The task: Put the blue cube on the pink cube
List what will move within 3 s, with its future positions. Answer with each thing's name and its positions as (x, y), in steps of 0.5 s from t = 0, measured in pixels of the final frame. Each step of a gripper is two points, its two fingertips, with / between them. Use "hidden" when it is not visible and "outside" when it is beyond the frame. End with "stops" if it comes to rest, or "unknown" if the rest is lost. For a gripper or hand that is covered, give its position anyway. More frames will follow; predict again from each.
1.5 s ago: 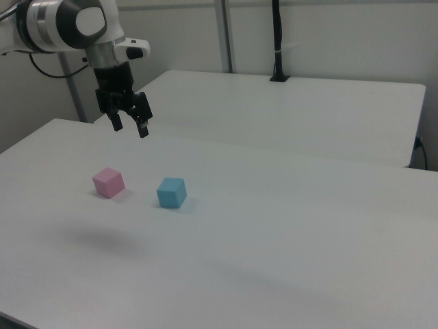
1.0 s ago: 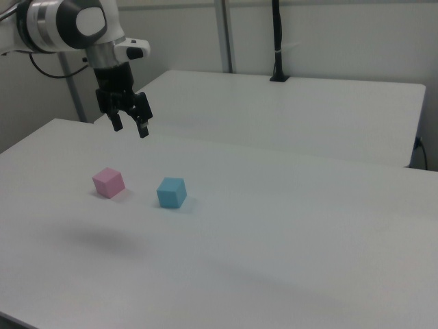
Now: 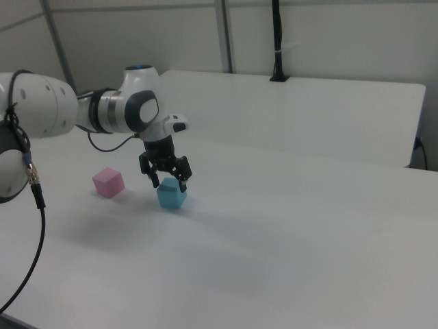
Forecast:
blue cube: (172, 193) (168, 189) (164, 186) (131, 176) (107, 168) (101, 166) (101, 166)
gripper: (184, 191)/(159, 187) (180, 193)/(156, 190) (175, 189)/(160, 188) (127, 169)/(114, 167) (107, 168)/(95, 166) (109, 166)/(87, 163) (130, 143)/(107, 140)

